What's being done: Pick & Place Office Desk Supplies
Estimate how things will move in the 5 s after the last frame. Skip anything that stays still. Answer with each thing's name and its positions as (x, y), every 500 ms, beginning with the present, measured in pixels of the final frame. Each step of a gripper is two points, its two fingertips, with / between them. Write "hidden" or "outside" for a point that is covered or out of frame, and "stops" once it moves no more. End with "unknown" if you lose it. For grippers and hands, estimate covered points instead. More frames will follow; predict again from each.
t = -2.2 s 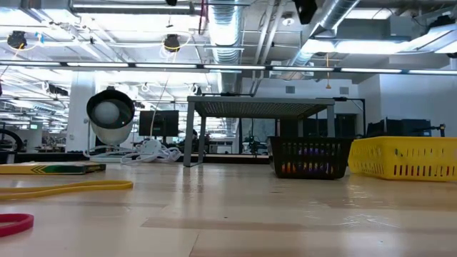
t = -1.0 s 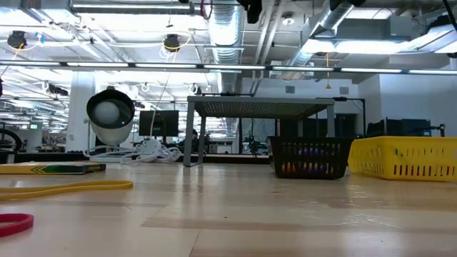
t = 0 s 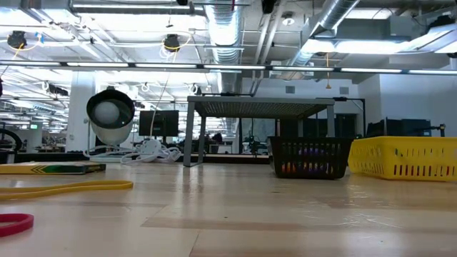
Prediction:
red rubber band: (233, 2) (306, 33) (372, 67) (400, 105) (393, 131) hidden (366, 138) stops
robot's left gripper: outside outside (201, 35)/(199, 26) (178, 60)/(176, 52) (176, 59)/(174, 51) (175, 59)/(174, 51) (162, 53)/(158, 42) (120, 104)/(106, 91) (91, 168)/(76, 151) (98, 175)/(95, 168) (90, 199)/(85, 198)
robot's right gripper: outside outside (358, 67)/(358, 67) (394, 115)/(394, 115) (399, 143)/(399, 143) (406, 159)/(410, 160) (397, 155)/(403, 158) (396, 107)/(398, 120) (363, 79)/(365, 98) (358, 72)/(356, 93) (353, 69)/(352, 90)

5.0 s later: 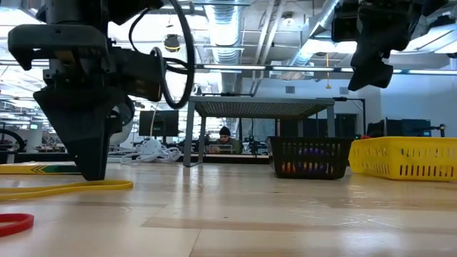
yellow rubber band: (63, 189) (61, 183) (78, 179) (120, 148) (159, 101) (183, 74) (209, 61) (215, 56) (209, 54) (216, 49) (228, 46)
robot's left gripper: (90, 199)/(85, 198) (106, 198)/(104, 199) (121, 185)/(121, 185) (140, 113)/(140, 113) (161, 57)/(161, 57) (199, 29)/(199, 29) (208, 22)/(208, 22) (211, 16)/(211, 16) (214, 9)/(214, 9) (216, 3)/(217, 2) (214, 1)/outside
robot's right gripper: (353, 69)/(352, 90) (356, 54)/(351, 79) (355, 52)/(351, 77) (354, 50)/(349, 76) (309, 17)/(306, 44) (265, 18)/(266, 45) (228, 2)/(229, 26) (200, 6)/(204, 30) (202, 21)/(204, 29) (203, 24)/(203, 24) (216, 11)/(216, 11)

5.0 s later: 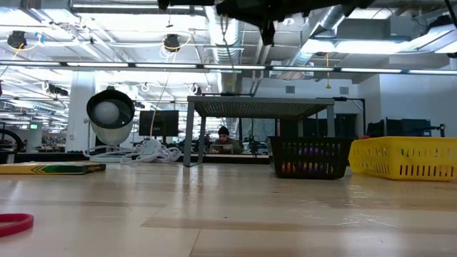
yellow rubber band: (228, 46) (263, 47) (371, 93) (378, 111) (384, 129) hidden hidden hidden hidden hidden hidden
robot's left gripper: (214, 1)/outside outside (186, 22)/(185, 8) (173, 30)/(170, 14) (174, 19)/(171, 3) (160, 38)/(152, 20) (109, 23)/outside (95, 64)/(46, 33) (57, 38)/outside outside (28, 184)/outside
robot's right gripper: (216, 11)/(216, 11) (265, 32)/(265, 32) (354, 68)/(354, 68) (388, 110)/(388, 110) (398, 130)/(398, 130) (401, 144)/(400, 140) (388, 128)/(390, 127) (348, 64)/(350, 79) (354, 68)/(355, 81) (363, 77)/(362, 88) (363, 96)/(362, 106)

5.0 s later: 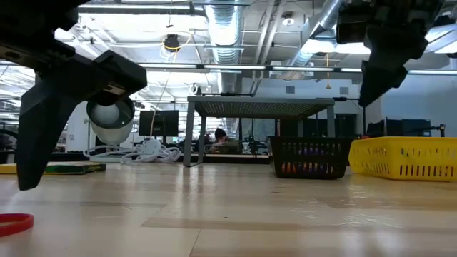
red rubber band: (14, 224) (14, 224) (14, 224) (22, 197) (79, 111) (180, 41) (221, 27) (232, 29) (236, 22) (240, 16) (241, 11)
robot's left gripper: (28, 184)/outside (5, 184)/outside outside outside (116, 25)/(116, 25) outside outside outside outside outside outside
robot's right gripper: (363, 96)/(362, 106) (366, 85)/(364, 97) (363, 76)/(361, 90) (365, 74)/(361, 89) (367, 69)/(363, 84) (315, 12)/(309, 29) outside outside/(267, 10) outside outside outside

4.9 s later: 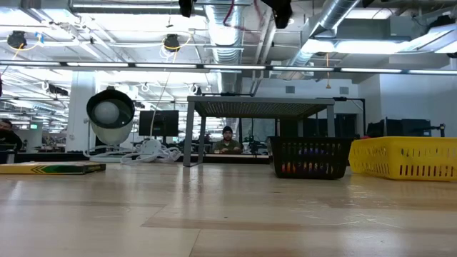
red rubber band: (243, 11) (236, 13) (236, 20) (280, 27) (345, 62) (386, 101) (399, 118) (406, 128) (393, 137) (389, 137) hidden
robot's left gripper: outside outside outside outside outside outside outside outside (185, 2)/outside (162, 10)/outside (112, 51)/(106, 34)
robot's right gripper: outside outside outside outside (345, 32)/(345, 32) (387, 74)/(387, 74) (397, 95)/(397, 95) (407, 118)/(407, 118) (410, 136)/(414, 143) (401, 128)/(406, 139) (399, 106)/(401, 119)

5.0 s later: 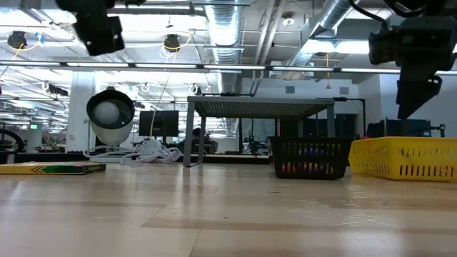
robot's left gripper: (112, 51)/(106, 34) (56, 67)/(41, 49) outside outside outside outside outside outside (117, 45)/(117, 45) (207, 12)/(207, 12) (218, 7)/(218, 7)
robot's right gripper: (399, 106)/(401, 119) (386, 98)/(388, 114) (377, 93)/(378, 109) (382, 84)/(380, 103) (385, 81)/(382, 102) (380, 75)/(378, 98) (380, 75)/(377, 98) (382, 74)/(379, 98) (377, 66)/(373, 92) outside/(321, 15) outside/(278, 17)

